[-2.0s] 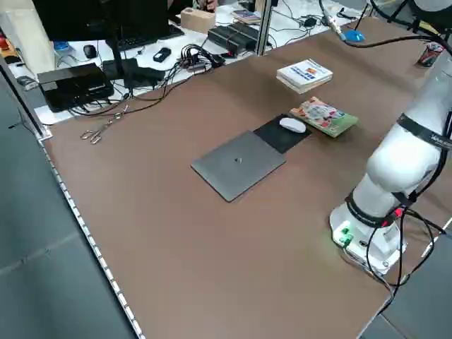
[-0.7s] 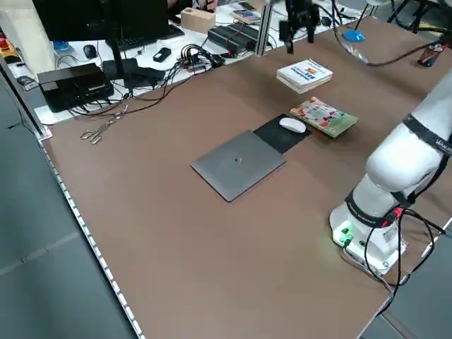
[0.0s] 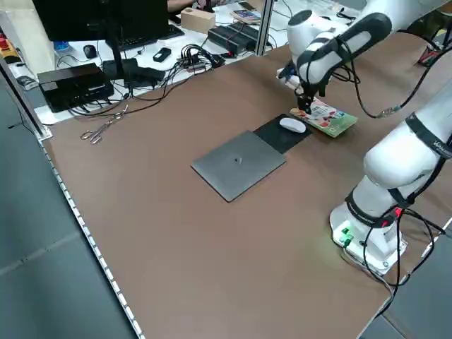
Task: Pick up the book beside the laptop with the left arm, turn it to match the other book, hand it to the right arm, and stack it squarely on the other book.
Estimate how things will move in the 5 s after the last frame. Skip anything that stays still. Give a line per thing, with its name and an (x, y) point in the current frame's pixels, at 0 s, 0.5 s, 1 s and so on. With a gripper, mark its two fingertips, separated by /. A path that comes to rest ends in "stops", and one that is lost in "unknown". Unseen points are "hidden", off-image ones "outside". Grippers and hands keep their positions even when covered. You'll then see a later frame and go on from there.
colorful green paperback book: (323, 117) (323, 117) (323, 117) (323, 117) (323, 117) (323, 116) (323, 114) (322, 111) (321, 109) (318, 97) (314, 82)
robot's left gripper: (320, 98)/(308, 114) (326, 107)/(316, 126) (328, 120)/(321, 139) (330, 123)/(325, 142) (331, 121)/(326, 140) (330, 122)/(326, 138) (330, 124)/(327, 134) (327, 120)/(326, 125) (324, 106)/(321, 109) (321, 90)/(318, 93) (313, 66)/(309, 69)

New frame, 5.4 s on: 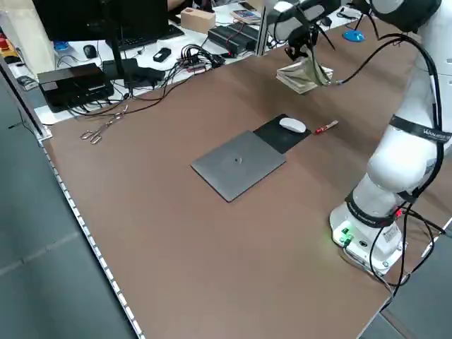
colorful green paperback book: (311, 71) (310, 63) (310, 55) (309, 52) (306, 57) (305, 61) (304, 65) (305, 65) (308, 63) (309, 63) (309, 67)
robot's left gripper: (310, 55)/(306, 58) (314, 41)/(310, 44) (310, 36)/(306, 38) (305, 42)/(302, 44) (303, 46)/(299, 48) (303, 55)/(300, 57) (296, 62)/(293, 63) (293, 65)/(289, 65) (296, 62)/(293, 62) (297, 61)/(293, 61) (302, 61)/(289, 60)

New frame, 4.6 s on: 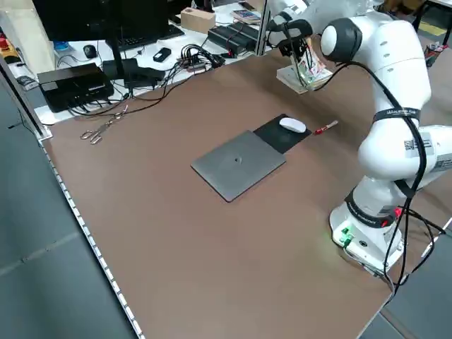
colorful green paperback book: (309, 63) (309, 67) (309, 72) (309, 72) (309, 72) (309, 72) (309, 72) (309, 71) stops
robot's left gripper: (297, 61)/(293, 61) (302, 61)/(287, 60) (303, 57)/(286, 57) (298, 37)/(277, 42) (293, 11)/(272, 13) (279, 2)/(258, 5) (272, 1)/(250, 8) (278, 9)/(257, 14) stops
robot's right gripper: outside outside outside outside (371, 0)/(370, 0) (348, 23)/(348, 23) (326, 55)/(326, 55) (319, 71)/(319, 71) (314, 82)/(313, 82) (309, 83)/(309, 82) (305, 80)/(305, 79)

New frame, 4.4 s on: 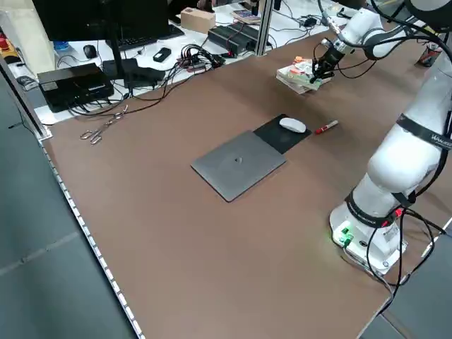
robot's right gripper: (310, 83)/(310, 83) (306, 80)/(305, 80) (303, 79)/(303, 79) (302, 79)/(302, 78) (299, 76)/(299, 75) (298, 73)/(298, 73) (300, 56)/(299, 56) (303, 52)/(303, 52) (305, 58)/(305, 58) (307, 60)/(307, 60) (307, 61)/(307, 61)

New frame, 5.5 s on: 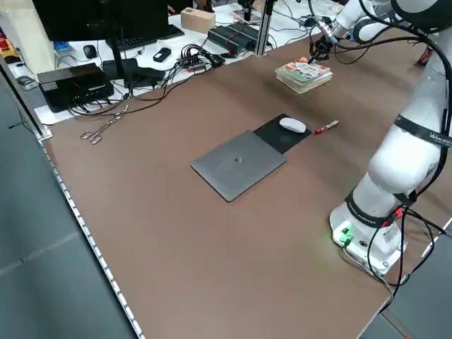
robot's left gripper: (267, 15)/(248, 20) (267, 16)/(247, 21) (266, 16)/(247, 22) (266, 17)/(246, 22) (265, 17)/(245, 22) (265, 13)/(246, 19) (266, 11)/(246, 17) (264, 12)/(245, 18) (261, 10)/(242, 15) (258, 9)/(239, 15) (255, 10)/(236, 16)
robot's right gripper: (308, 64)/(308, 64) (311, 64)/(311, 64) (312, 64)/(312, 64) (313, 64)/(312, 64) (313, 65)/(313, 64) (318, 66)/(310, 59) (327, 48)/(313, 38) (313, 51)/(306, 44) (297, 54)/(297, 54) (292, 64)/(291, 64) (291, 69)/(291, 69)

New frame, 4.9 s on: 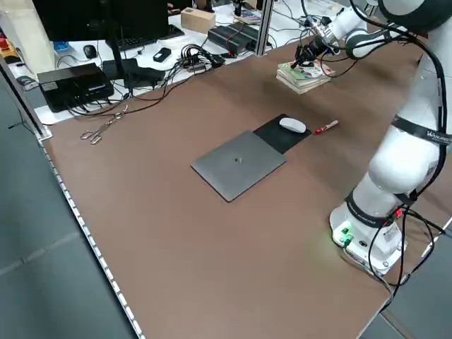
robot's right gripper: (291, 69)/(291, 69) (291, 73)/(291, 73) (292, 76)/(291, 76) (292, 76)/(292, 76) (292, 76)/(292, 76) (293, 77)/(293, 77) (293, 77)/(293, 77) (294, 73)/(294, 73) (299, 47)/(299, 46) (311, 36)/(311, 36) (336, 20)/(336, 20)

